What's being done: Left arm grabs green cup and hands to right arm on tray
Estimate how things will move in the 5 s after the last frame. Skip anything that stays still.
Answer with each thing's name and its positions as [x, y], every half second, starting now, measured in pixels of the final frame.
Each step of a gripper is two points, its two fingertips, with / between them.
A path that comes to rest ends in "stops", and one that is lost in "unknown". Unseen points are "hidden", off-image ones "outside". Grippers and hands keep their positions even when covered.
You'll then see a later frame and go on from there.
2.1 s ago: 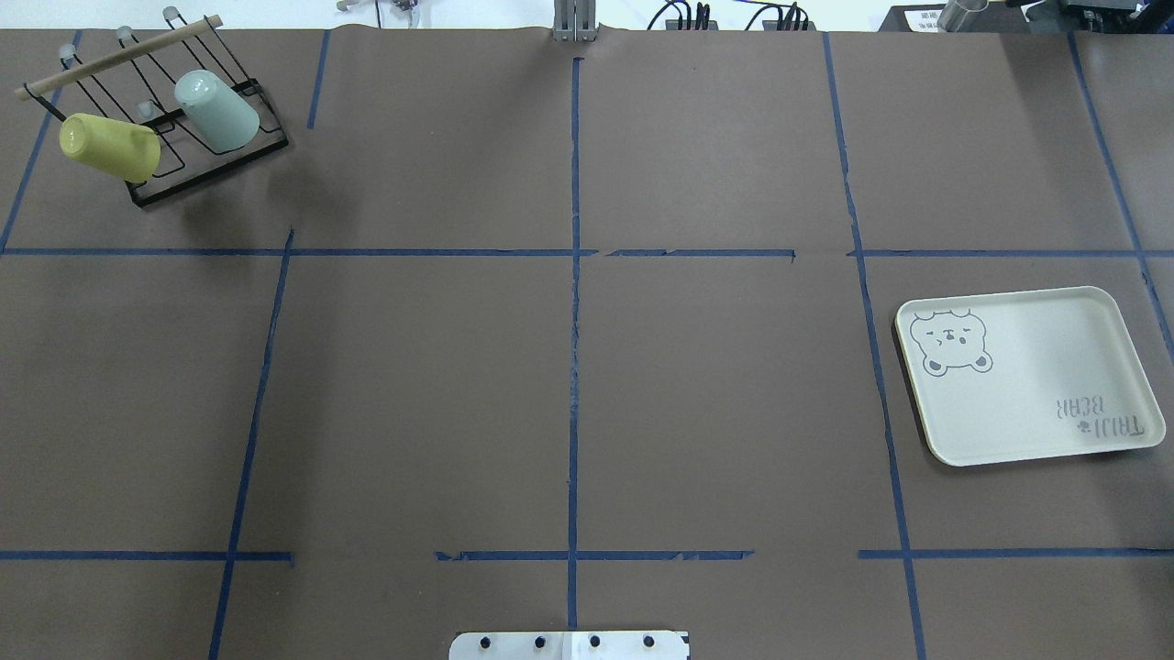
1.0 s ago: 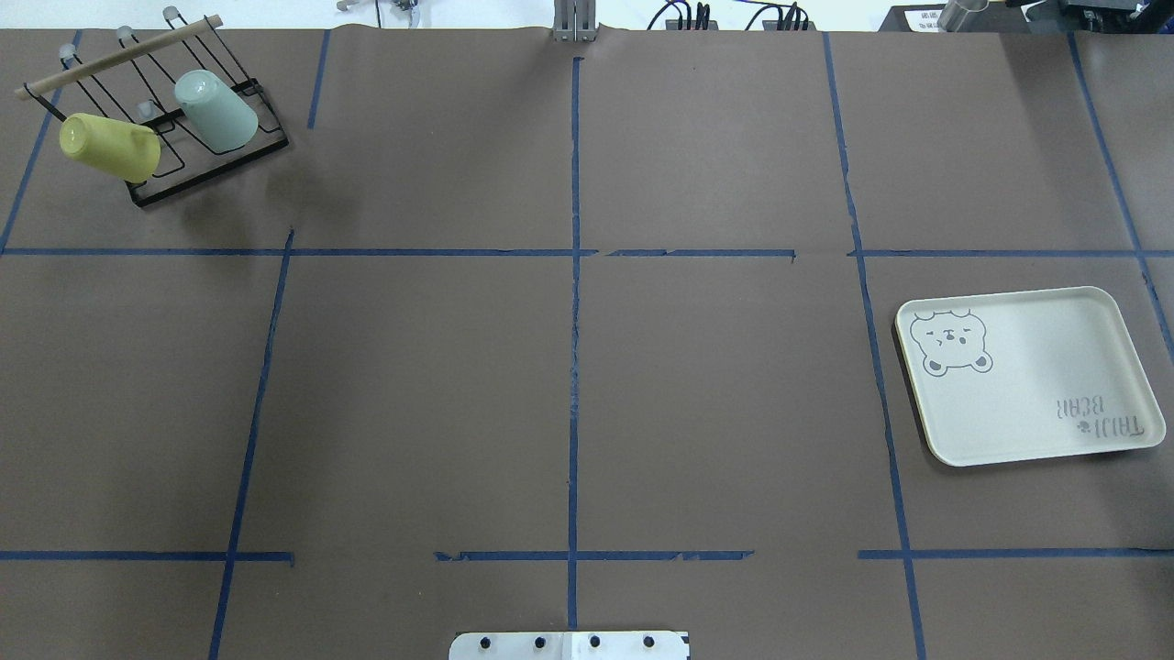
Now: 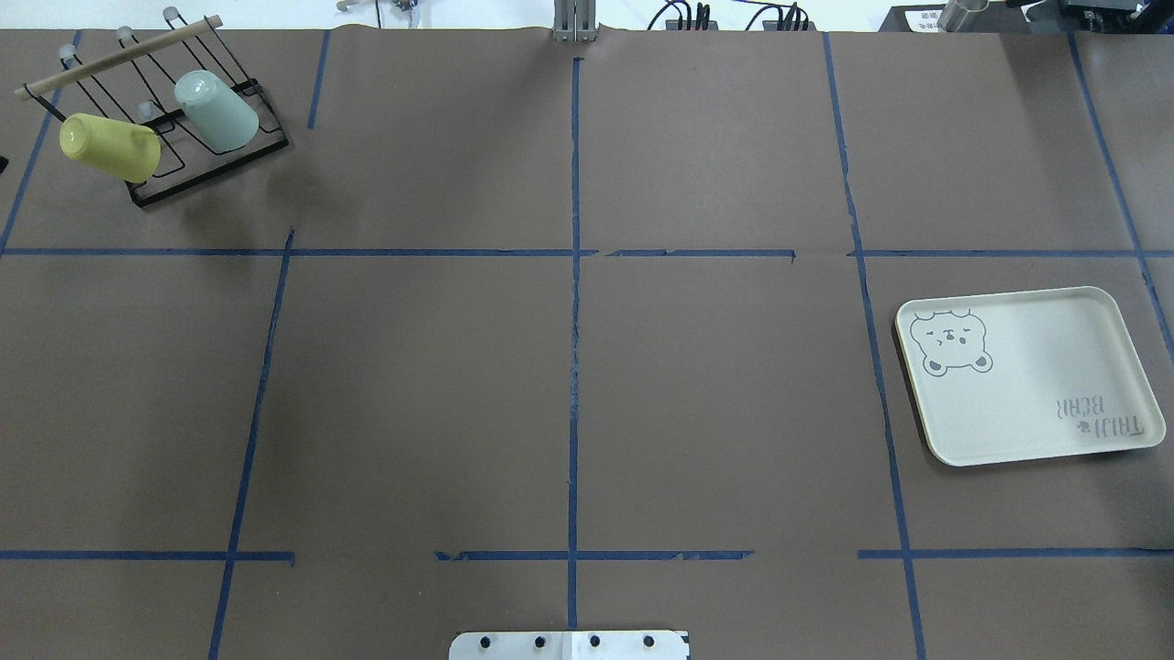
pale green cup: [216, 110] [216, 110] [216, 110] [216, 110] [216, 110] [216, 110] [216, 110] [211, 107] [189, 77] [152, 49] [181, 66]
robot's left gripper: outside [26, 62]/[85, 97] [103, 60]/[163, 94] [139, 76]/[197, 107] [151, 87]/[209, 117] [165, 86]/[221, 116] [162, 87]/[219, 118] [170, 93]/[214, 117] [148, 58]/[191, 80] [93, 20]/[144, 46] [131, 39]/[187, 58]

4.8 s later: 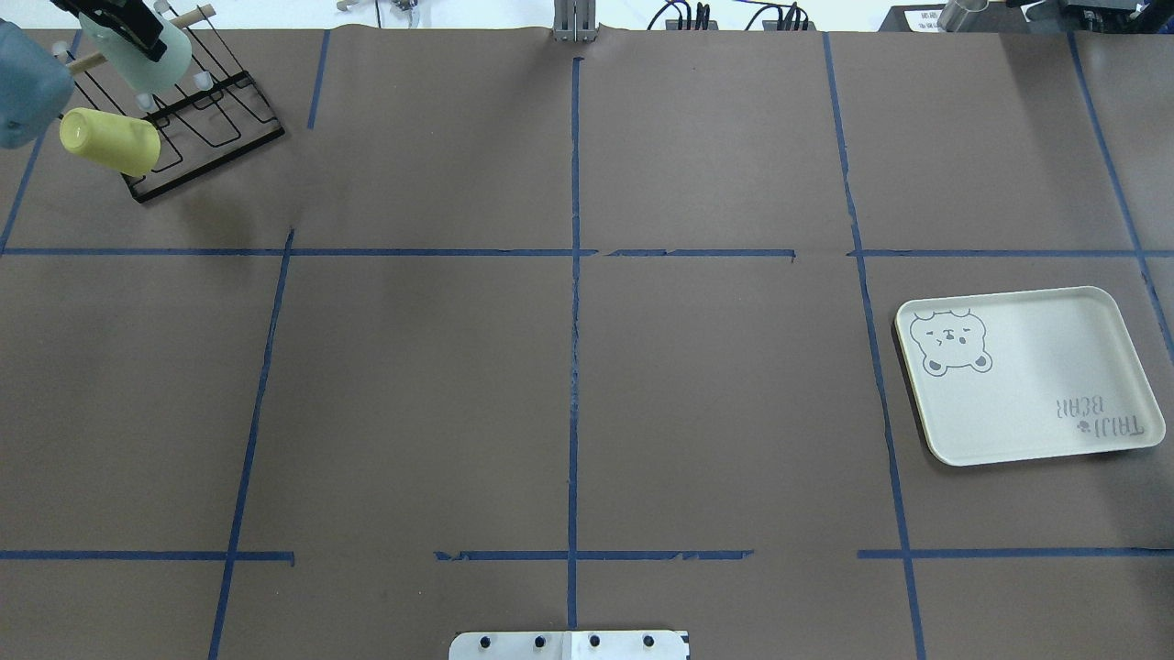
pale green cup: [141, 49] [264, 101] [328, 130] [376, 179] [442, 244] [493, 310] [527, 374] [552, 418] [561, 429] [571, 439] [578, 446]
robot's left gripper: [94, 22]/[149, 46] [225, 89]/[278, 92] [292, 131]/[339, 117] [346, 193]/[381, 166] [421, 255]/[448, 221] [494, 359]/[514, 328] [521, 404]/[535, 377] [538, 437]/[550, 411] [547, 443]/[560, 415] [559, 454]/[572, 426] [563, 461]/[576, 433]
robot's right gripper: outside outside [1073, 260]/[1130, 264] [941, 256]/[980, 279] [801, 313]/[820, 343] [707, 369]/[709, 406] [642, 384]/[641, 423] [616, 375]/[616, 415] [605, 367]/[605, 408] [604, 368]/[604, 409] [592, 383]/[594, 416]

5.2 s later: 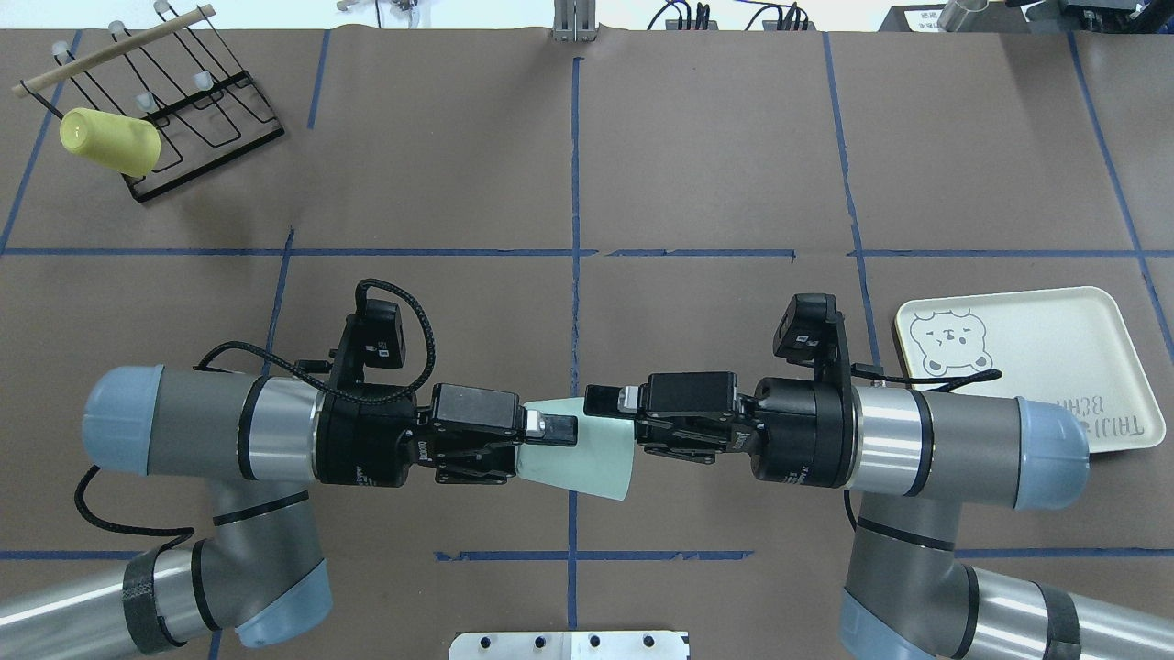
pale green cup: [578, 446] [576, 445] [582, 443] [592, 432] [605, 407] [668, 351] [772, 327] [894, 306] [1026, 275] [1158, 296] hidden
robot's left gripper: [563, 461]/[576, 434] [562, 462]/[575, 434] [549, 458]/[565, 419] [524, 402]/[539, 357] [464, 316]/[491, 268] [320, 245]/[362, 207] [187, 248]/[244, 235] outside/[50, 261] outside outside outside
robot's right gripper: [583, 397]/[585, 420] [577, 411]/[579, 423] [583, 423]/[583, 424] [594, 426]/[594, 428] [595, 387]/[596, 389] [638, 335]/[640, 336] [745, 327]/[748, 328] [876, 303]/[879, 302] [1070, 287]/[1073, 286] outside outside

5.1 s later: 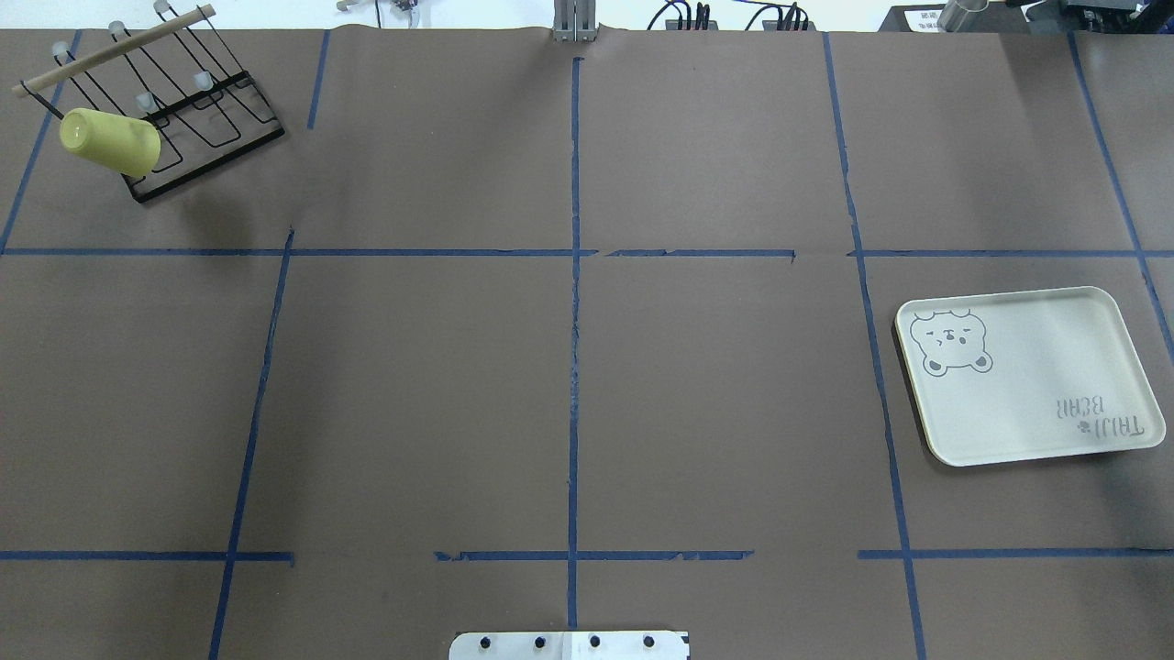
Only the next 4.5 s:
pale green cup: hidden hidden [1103, 324] [1068, 339] [1059, 345] stops
robot's right gripper: outside [1120, 313]/[1123, 312] [1054, 332]/[1057, 332] [1023, 347]/[1027, 346] [1007, 353]/[1038, 349] [1057, 345]/[1116, 332] outside outside outside outside

